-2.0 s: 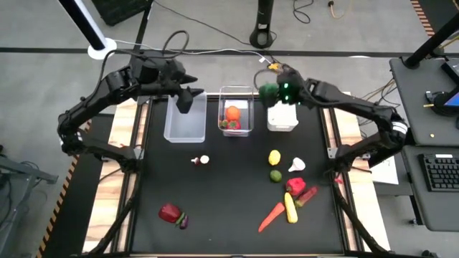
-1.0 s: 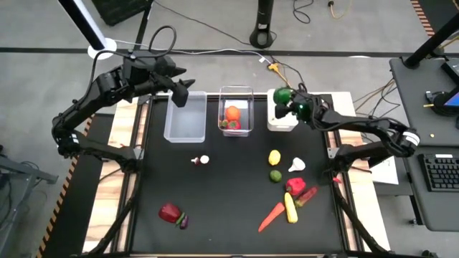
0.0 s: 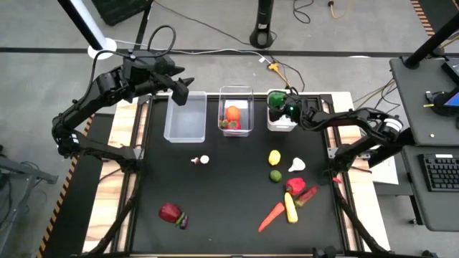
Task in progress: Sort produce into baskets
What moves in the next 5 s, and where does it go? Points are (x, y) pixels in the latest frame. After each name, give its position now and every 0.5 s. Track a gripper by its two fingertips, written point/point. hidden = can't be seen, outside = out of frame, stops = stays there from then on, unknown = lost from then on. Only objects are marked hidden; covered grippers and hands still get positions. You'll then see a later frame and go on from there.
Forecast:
white garlic bulb: (297, 165) (297, 165) (297, 165) (297, 165) (297, 165) (297, 165) (297, 165) (297, 165) (298, 165) (296, 164) (279, 153)
robot's left gripper: (185, 70)/(193, 79) (185, 70)/(193, 79) (185, 70)/(193, 79) (185, 70)/(193, 79) (185, 70)/(193, 79) (188, 82)/(194, 91) (179, 126)/(181, 136) (179, 119)/(181, 129) (179, 115)/(181, 126) (179, 112)/(182, 123) (183, 109)/(186, 120)
robot's right gripper: (274, 104)/(284, 101) (273, 106)/(284, 103) (276, 108)/(283, 106) (275, 114)/(275, 114) (278, 109)/(278, 109) (283, 112)/(283, 112) (297, 142)/(298, 142) (296, 162)/(305, 159) (293, 165)/(302, 162) (298, 164)/(300, 163) (275, 152)/(278, 152)

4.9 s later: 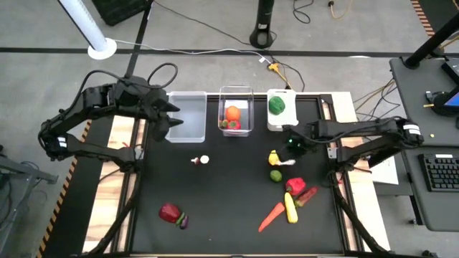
white garlic bulb: (287, 159) (245, 127) (234, 120) (230, 118) (228, 117) (228, 116) (225, 115) (219, 113) hidden hidden hidden
robot's left gripper: (180, 111)/(183, 121) (207, 117)/(206, 130) (224, 114)/(224, 128) (228, 112)/(229, 121) (226, 108)/(227, 115) (229, 109)/(230, 118) (228, 112)/(229, 113) (210, 103)/(210, 104) (185, 117)/(186, 117) (186, 120)/(187, 121) (186, 118)/(189, 121)
robot's right gripper: (286, 157)/(288, 157) (243, 125)/(244, 125) (233, 116)/(232, 117) (232, 115)/(231, 115) (232, 116)/(231, 116) (232, 116)/(231, 117) (232, 116)/(230, 117) (230, 118)/(228, 121) (228, 123)/(228, 125) (225, 129)/(228, 131) (239, 137)/(246, 135)

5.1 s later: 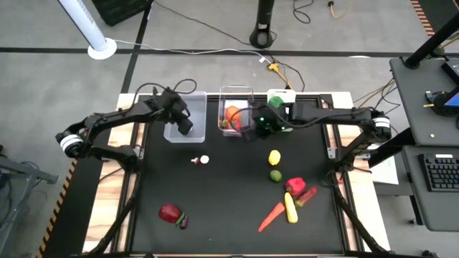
yellow lemon: (274, 157) (274, 157) (273, 157) (271, 156) (270, 156) hidden hidden hidden hidden hidden (242, 107)
robot's left gripper: (186, 117)/(189, 120) (185, 102)/(188, 105) (173, 94)/(177, 97) (171, 93)/(175, 96) (172, 99)/(176, 102) (181, 116)/(183, 118) (174, 139)/(177, 141) (174, 140)/(177, 141) (175, 139)/(178, 141) (188, 130)/(190, 133) (199, 125)/(202, 129)
robot's right gripper: (245, 138)/(253, 136) (271, 151)/(283, 146) (269, 158)/(281, 155) (271, 159)/(279, 158) (254, 147)/(260, 145) (242, 108)/(247, 106) (241, 107)/(246, 104) (241, 106)/(249, 102) (240, 108)/(250, 103) (252, 128)/(260, 122) (264, 164)/(274, 156)

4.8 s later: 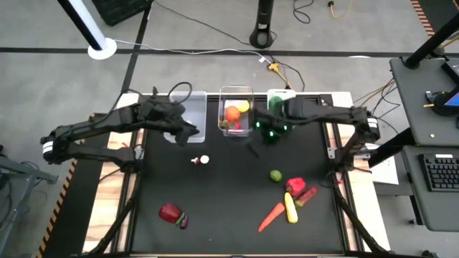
green lime: (275, 176) (275, 176) (275, 176) (275, 176) hidden hidden hidden hidden hidden (228, 105) (228, 105)
robot's left gripper: (196, 128)/(199, 131) (200, 120)/(202, 124) (200, 116)/(202, 120) (200, 116)/(202, 121) (201, 117)/(203, 121) (201, 118)/(203, 122) (194, 126)/(197, 129) (184, 144)/(187, 147) (184, 143)/(187, 146) (195, 139)/(197, 143) (199, 141)/(201, 146)
robot's right gripper: (258, 152)/(267, 145) (274, 172)/(283, 163) (273, 178)/(280, 169) (275, 180)/(281, 173) (270, 175)/(274, 170) (245, 130)/(249, 126) (238, 104)/(243, 101) (233, 98)/(239, 95) (233, 101)/(240, 96) (248, 111)/(256, 105) (267, 132)/(276, 126)

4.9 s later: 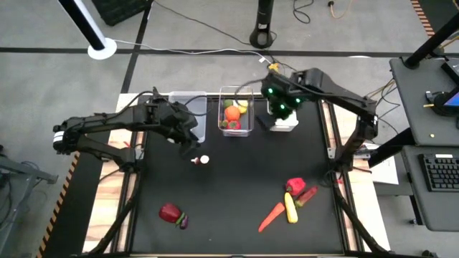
bright red bell pepper: (295, 186) (295, 186) (295, 186) (295, 186) (294, 188) (293, 186) (274, 144) (274, 95) (282, 89) (286, 92) (286, 93)
robot's right gripper: (264, 126)/(273, 121) (280, 160)/(287, 148) (305, 187)/(301, 172) (304, 191)/(299, 176) (300, 193)/(295, 179) (297, 189)/(294, 178) (277, 169)/(279, 159) (272, 100)/(282, 96) (279, 91)/(289, 91) (286, 94)/(295, 96) (285, 93)/(295, 96)

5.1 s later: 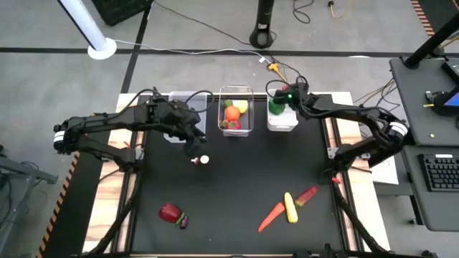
bright red bell pepper: (285, 93) hidden hidden hidden (287, 102) stops
robot's left gripper: (205, 136)/(207, 141) (205, 136)/(207, 141) (205, 136)/(207, 141) (205, 137)/(207, 141) (202, 135)/(204, 140) (199, 139)/(201, 143) (186, 150)/(188, 154) (188, 153)/(189, 159) (192, 160)/(192, 168) (192, 157)/(192, 164) (193, 162)/(194, 166)
robot's right gripper: (284, 95)/(293, 97) (283, 97)/(292, 98) (281, 97)/(293, 99) (281, 97)/(292, 99) (282, 92)/(294, 93) (274, 107)/(282, 107) (273, 141)/(280, 140) (272, 145)/(279, 143) (270, 143)/(277, 141) stops

